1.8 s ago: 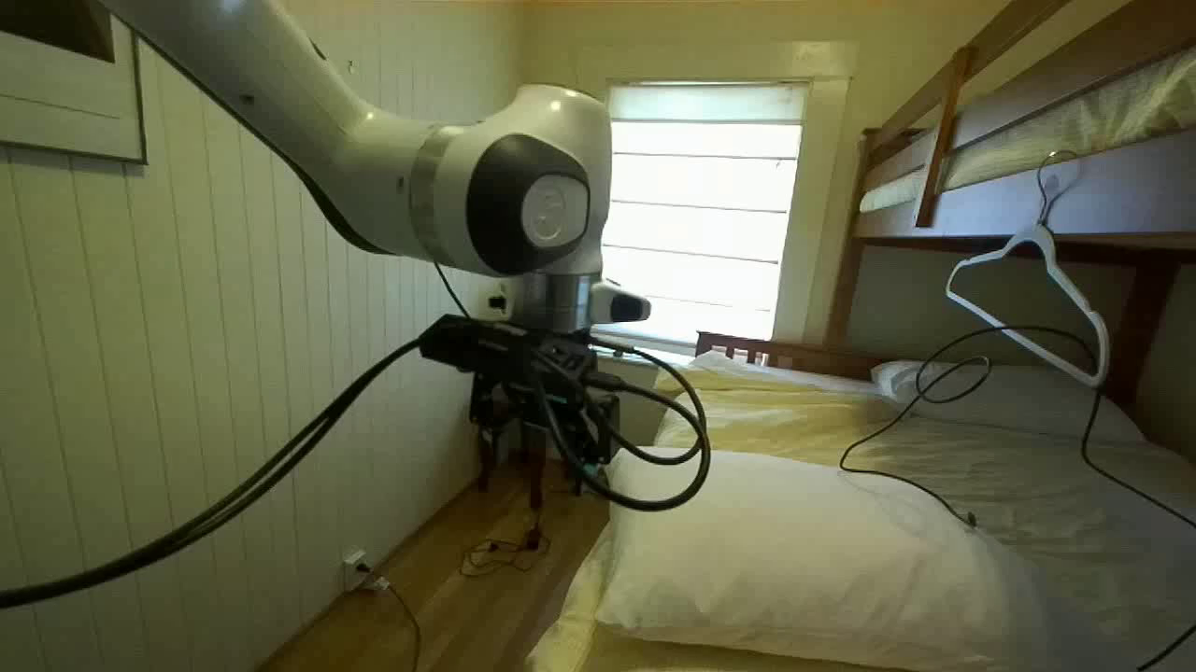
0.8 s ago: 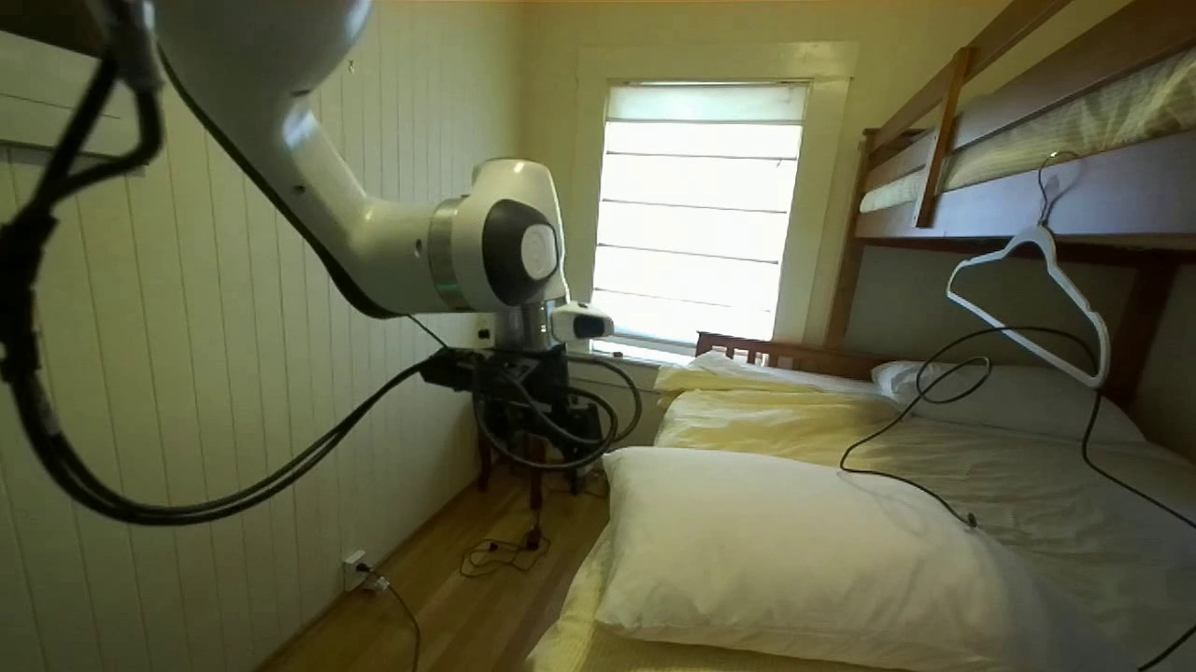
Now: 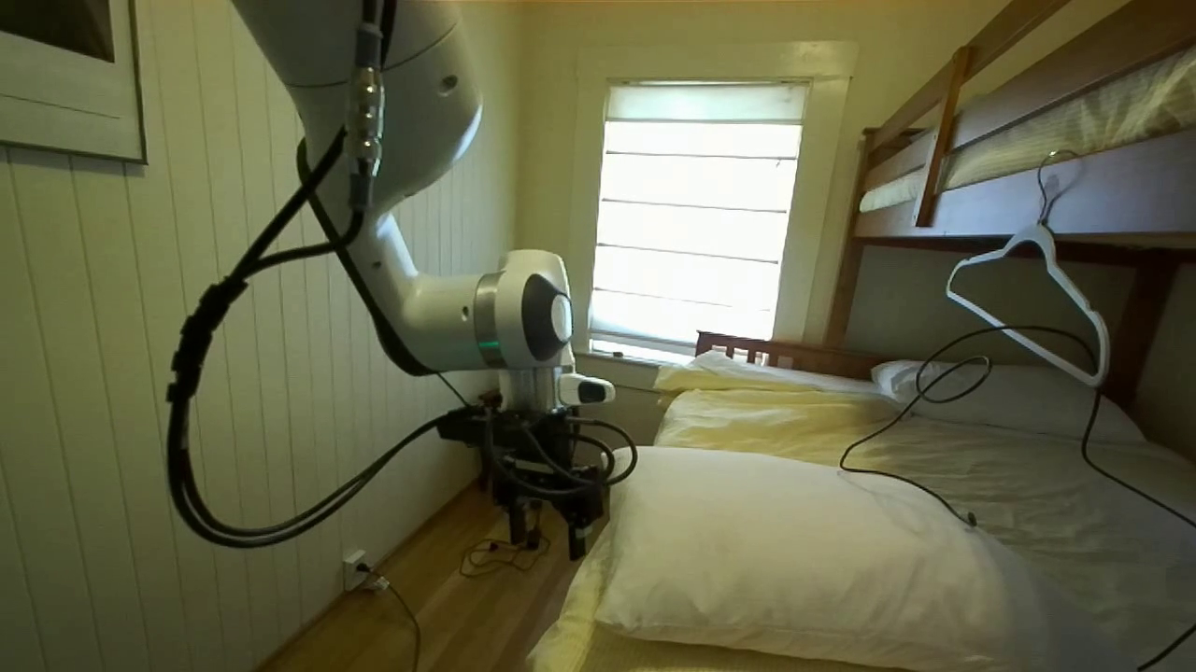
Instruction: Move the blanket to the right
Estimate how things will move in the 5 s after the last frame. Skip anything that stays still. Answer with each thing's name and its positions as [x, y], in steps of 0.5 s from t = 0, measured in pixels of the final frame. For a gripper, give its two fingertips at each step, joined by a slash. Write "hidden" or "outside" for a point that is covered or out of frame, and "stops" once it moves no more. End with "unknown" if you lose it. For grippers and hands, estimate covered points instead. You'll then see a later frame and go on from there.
gripper: [579, 556]/[525, 542] [593, 611]/[527, 610] [593, 657]/[525, 661] [563, 641]/[505, 647] [572, 652]/[520, 665] outside [568, 670]/outside [562, 661]/[559, 661] [580, 626]/[577, 624] [652, 594]/[648, 591] [636, 594]/[632, 592]

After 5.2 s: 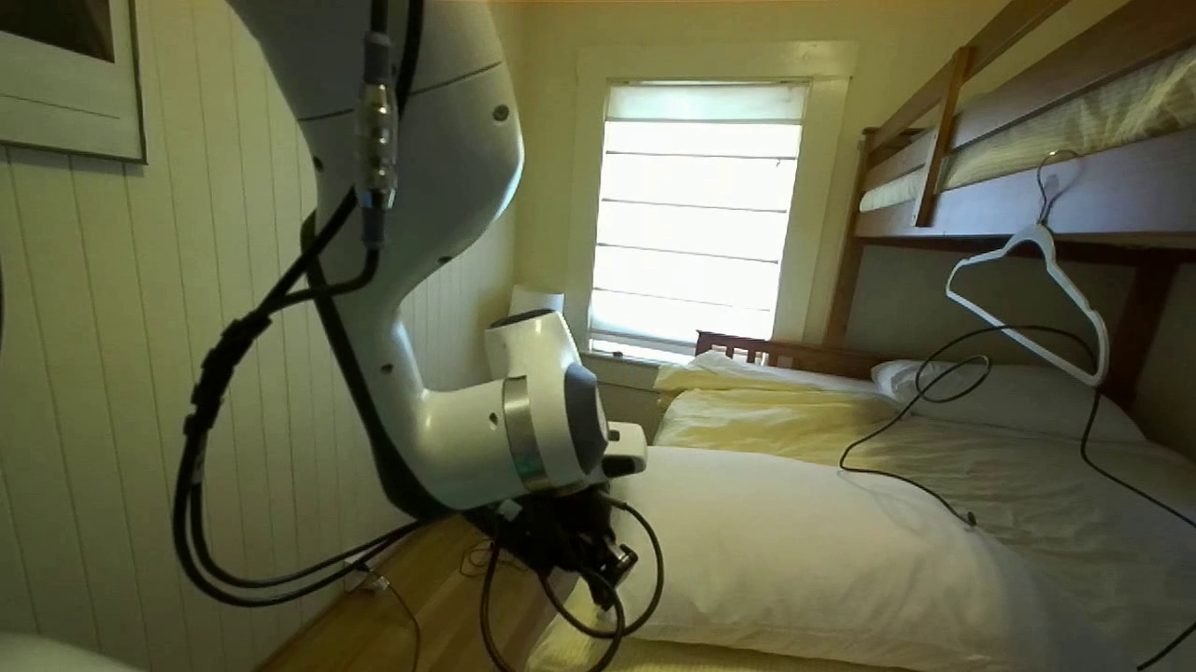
gripper: [611, 601]/[604, 597] [597, 599]/[565, 587] [626, 616]/[577, 613] [625, 583]/[575, 588] [589, 567]/[540, 579] [566, 572]/[519, 596] [579, 603]/[533, 625] [589, 610]/[555, 623] [575, 590]/[565, 594] [562, 558]/[561, 558] [566, 566]/[545, 577]

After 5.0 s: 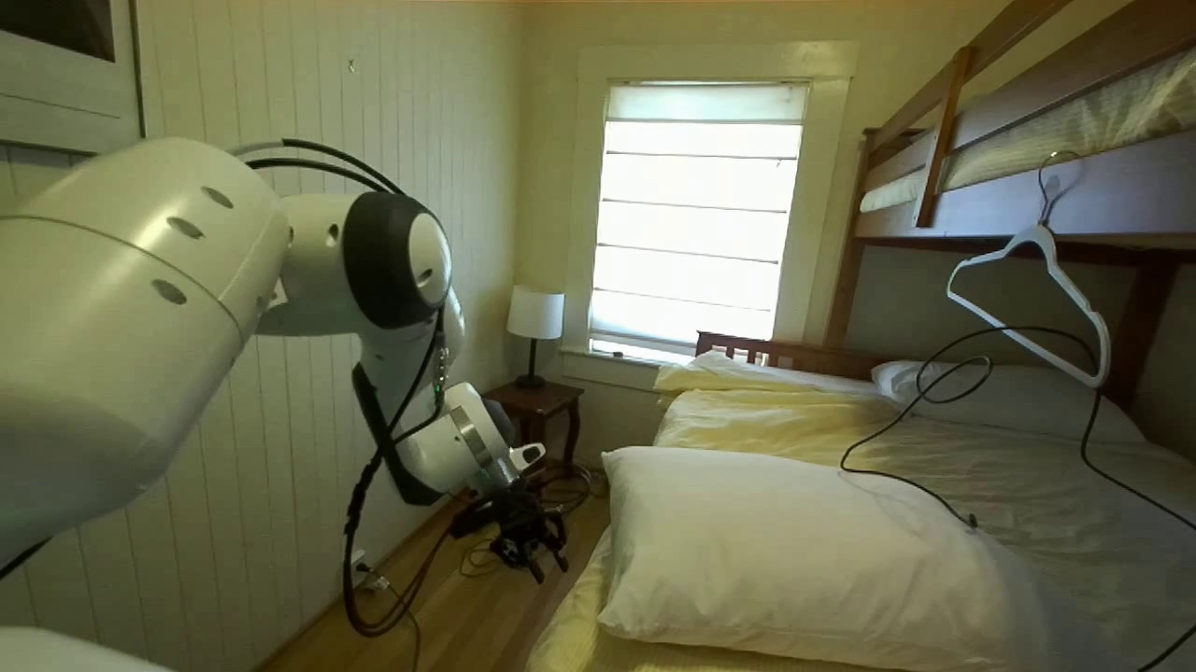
gripper: [566, 566]/[545, 577] [566, 585]/[525, 605] [577, 590]/[536, 608] [599, 615]/[557, 630] [597, 622]/[573, 630] [587, 619]/[584, 620] [586, 614]/[583, 615] [592, 610]/[590, 609] [596, 604]/[594, 603] [629, 602]/[628, 601] [651, 608]/[651, 605]

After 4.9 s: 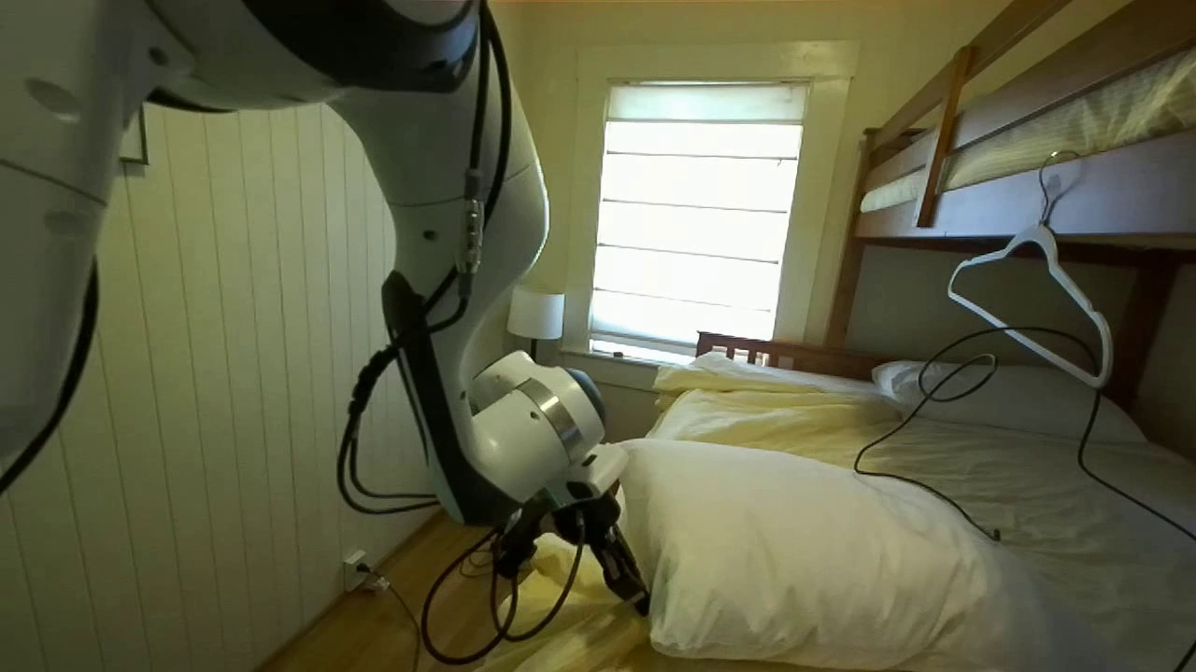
large white pillow: [837, 558] [847, 561] [856, 564] [866, 568] [865, 579] [864, 584] [862, 585] [856, 580] stops
gripper: [649, 607]/[648, 604] [664, 620]/[664, 616] [682, 611]/[682, 607] [741, 634]/[742, 629] outside outside outside [843, 655]/[846, 568] outside/[827, 588] [742, 582]/[777, 519] [697, 486]/[738, 436]

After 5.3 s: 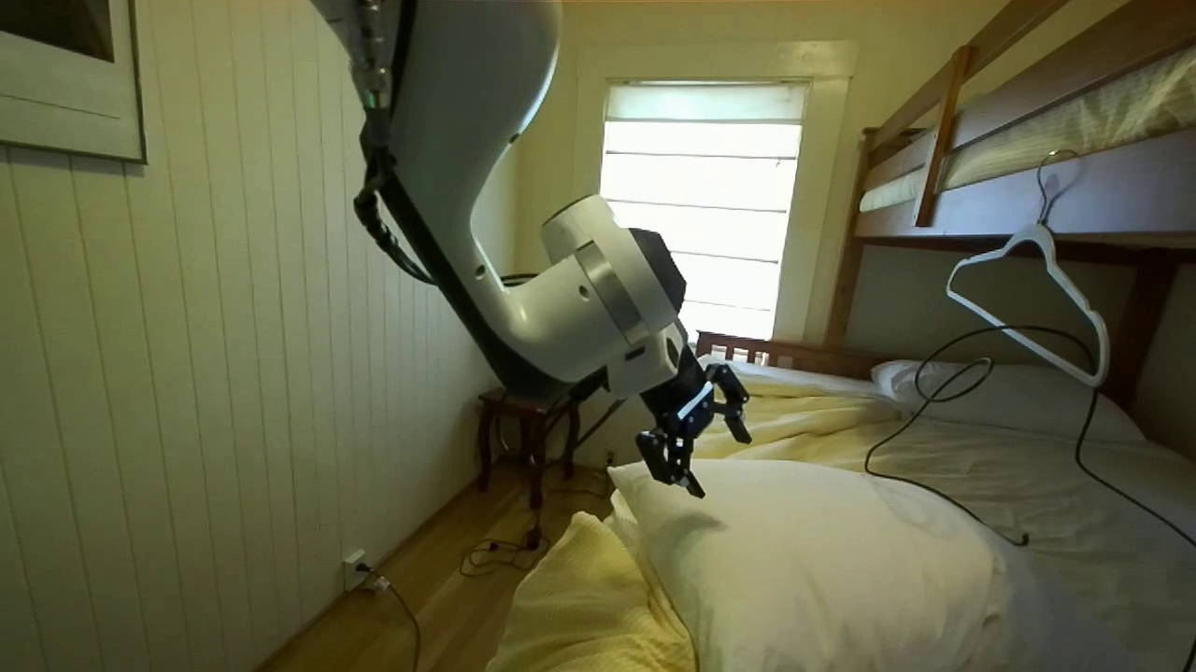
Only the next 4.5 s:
large white pillow: [850, 577] [850, 577] [850, 577] [850, 577] [850, 577] [851, 577] [852, 577] [854, 574] [863, 560] [884, 528]
gripper: [701, 491]/[743, 441] [677, 472]/[721, 429] [675, 467]/[716, 430] [645, 492]/[682, 456] [634, 515]/[671, 480] [658, 497]/[683, 473] [669, 493]/[676, 487] [671, 491]/[674, 488] [704, 445]/[707, 442] [785, 372]/[789, 369]

